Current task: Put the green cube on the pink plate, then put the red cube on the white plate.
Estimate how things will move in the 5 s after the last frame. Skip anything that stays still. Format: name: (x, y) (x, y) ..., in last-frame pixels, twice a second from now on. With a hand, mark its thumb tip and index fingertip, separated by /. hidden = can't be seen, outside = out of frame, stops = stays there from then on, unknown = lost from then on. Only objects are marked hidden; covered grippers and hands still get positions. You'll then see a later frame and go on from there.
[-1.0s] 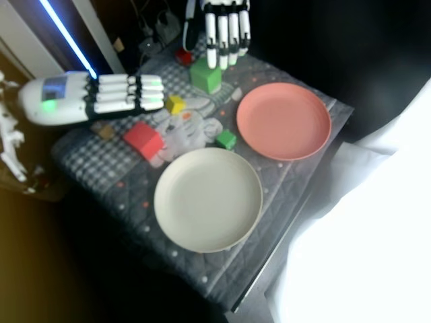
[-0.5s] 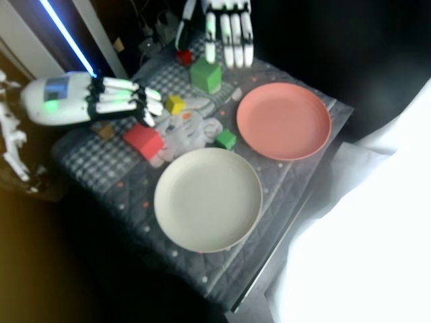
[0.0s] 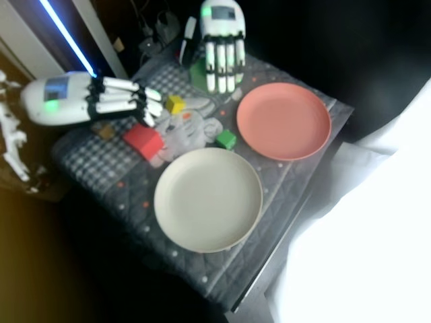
large light green cube: (205, 75) (209, 75) (228, 61) (265, 75) (272, 92) (269, 107) (267, 122) stops
large red cube: (143, 141) (143, 141) (143, 141) (143, 141) (143, 141) (143, 141) (143, 141) (145, 143) (147, 145) (148, 145) (154, 133)
left robot hand: (140, 93)/(160, 98) (140, 93)/(160, 99) (140, 95)/(160, 101) (139, 96)/(158, 101) (141, 96)/(160, 101) (144, 96)/(163, 101) (147, 96)/(166, 102) (145, 108)/(167, 114) (144, 120)/(167, 127) (145, 126)/(169, 132) (152, 114)/(178, 118)
right robot hand: (182, 64)/(211, 91) (198, 61)/(214, 93) (218, 45)/(239, 75) (251, 65)/(283, 93) (250, 69)/(295, 88) (240, 68)/(299, 76) (230, 66)/(303, 63) (225, 57)/(294, 57) (219, 48)/(285, 51) (219, 44)/(284, 48) (222, 42)/(286, 46)

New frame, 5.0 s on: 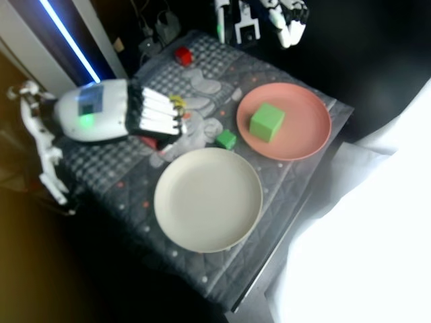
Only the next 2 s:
large red cube: (154, 133) (190, 166) (203, 188) (210, 181) (213, 178)
left robot hand: (152, 114)/(178, 118) (189, 142)/(215, 143) (201, 161)/(225, 170) (195, 141)/(238, 141) (181, 117)/(227, 111)
right robot hand: (222, 42)/(286, 46) (222, 42)/(284, 38) (219, 36)/(286, 32) (215, 32)/(285, 28) (215, 28)/(286, 24)

